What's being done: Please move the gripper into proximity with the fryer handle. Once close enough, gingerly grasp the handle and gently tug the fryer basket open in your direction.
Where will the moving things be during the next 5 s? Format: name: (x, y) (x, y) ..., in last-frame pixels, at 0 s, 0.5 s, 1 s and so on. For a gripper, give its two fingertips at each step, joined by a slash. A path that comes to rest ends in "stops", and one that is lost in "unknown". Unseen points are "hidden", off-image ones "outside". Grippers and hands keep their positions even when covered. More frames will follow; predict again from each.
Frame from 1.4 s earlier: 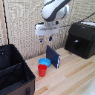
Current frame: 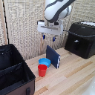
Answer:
gripper: (53, 40)/(45, 39) (56, 42)/(48, 40) (59, 40)/(52, 38) (65, 39)/(58, 36) (71, 39)/(65, 36) (76, 41)/(70, 38) (77, 43)/(71, 41) (78, 45)/(72, 42) (78, 46)/(71, 43) (77, 46)/(74, 45) (77, 47)/(74, 46)

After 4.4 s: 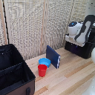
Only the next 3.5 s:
black air fryer basket: (80, 45) (80, 46) (79, 46) (77, 47) (74, 48) (73, 49) (73, 49) (72, 50)
gripper: (77, 46)/(74, 45) (77, 47)/(74, 46) (75, 47)/(72, 47) (73, 48)/(70, 47) (69, 49)/(66, 48) (67, 50)/(64, 49) (67, 50)/(64, 49) (66, 51)/(63, 50)

